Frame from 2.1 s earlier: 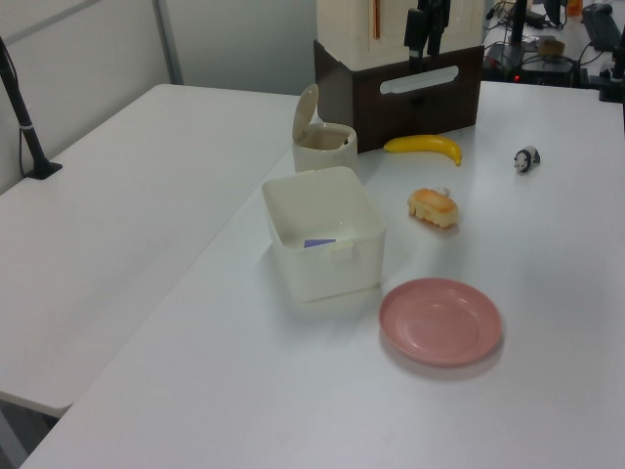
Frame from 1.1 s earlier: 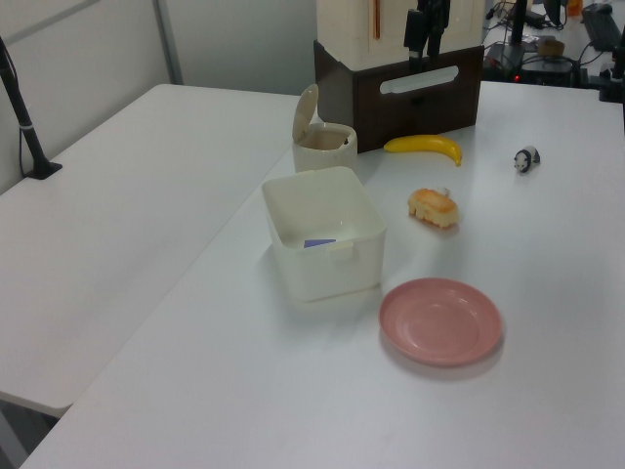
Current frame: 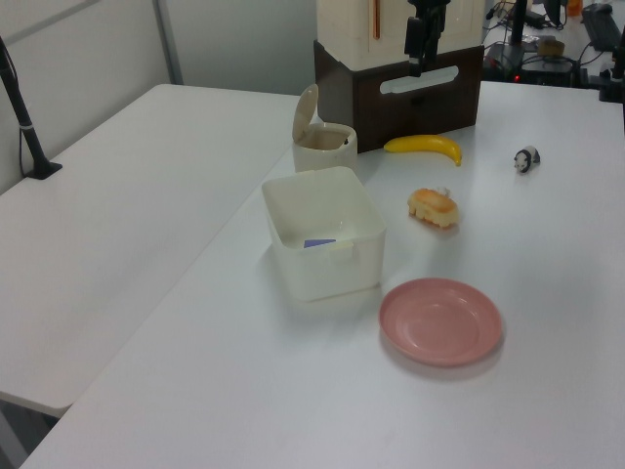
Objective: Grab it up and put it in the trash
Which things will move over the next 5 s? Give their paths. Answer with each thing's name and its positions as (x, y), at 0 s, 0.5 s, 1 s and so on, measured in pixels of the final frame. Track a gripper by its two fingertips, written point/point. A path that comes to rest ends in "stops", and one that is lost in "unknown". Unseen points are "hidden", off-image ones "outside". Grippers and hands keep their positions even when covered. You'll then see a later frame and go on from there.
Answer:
gripper: (429, 60)/(415, 76) (430, 62)/(416, 79) (430, 64)/(417, 80) (435, 71)/(424, 90) (439, 97)/(431, 122) (444, 121)/(440, 150) (451, 139)/(448, 167) (438, 166)/(436, 194) (433, 168)/(430, 197) (428, 171)/(425, 200) (436, 171)/(432, 200)

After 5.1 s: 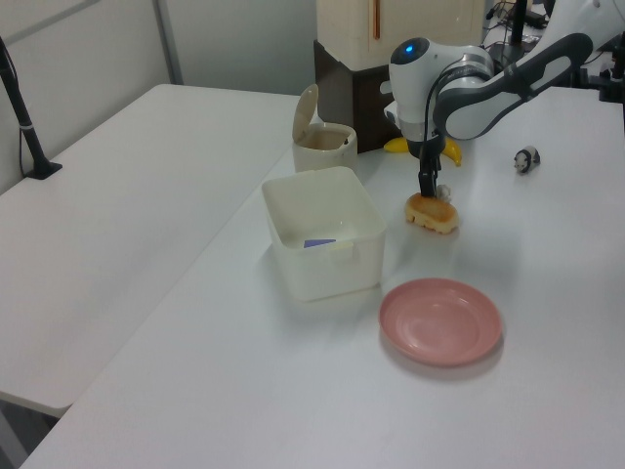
crumpled white paper ball: (440, 193) (441, 193) (441, 193) (441, 193) (441, 190) (422, 165) (392, 130) (360, 112) (344, 105) (330, 117) (322, 118)
gripper: (437, 171)/(433, 200) (440, 172)/(437, 201) (443, 171)/(439, 199) (445, 176)/(441, 201) (445, 185)/(443, 196) (432, 180)/(432, 184) (398, 129)/(396, 132) (364, 111)/(361, 114) (346, 100)/(343, 102) (330, 124)/(327, 126) (326, 118)/(323, 120)

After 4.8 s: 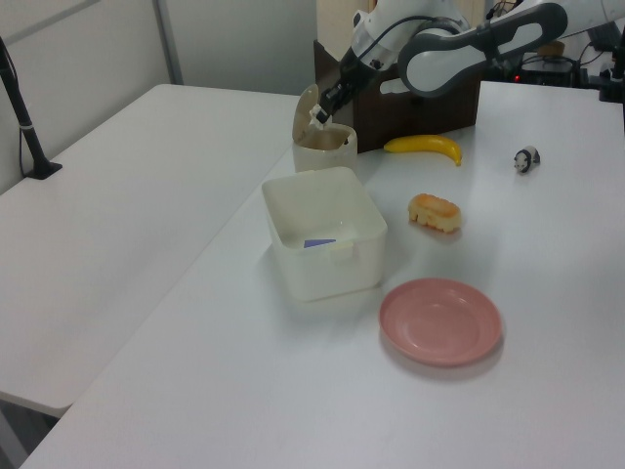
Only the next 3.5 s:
gripper: (324, 118)/(321, 120) (331, 117)/(321, 123) (346, 107)/(325, 124) (387, 89)/(368, 105) (420, 65)/(401, 79) (422, 59)/(402, 72) stops

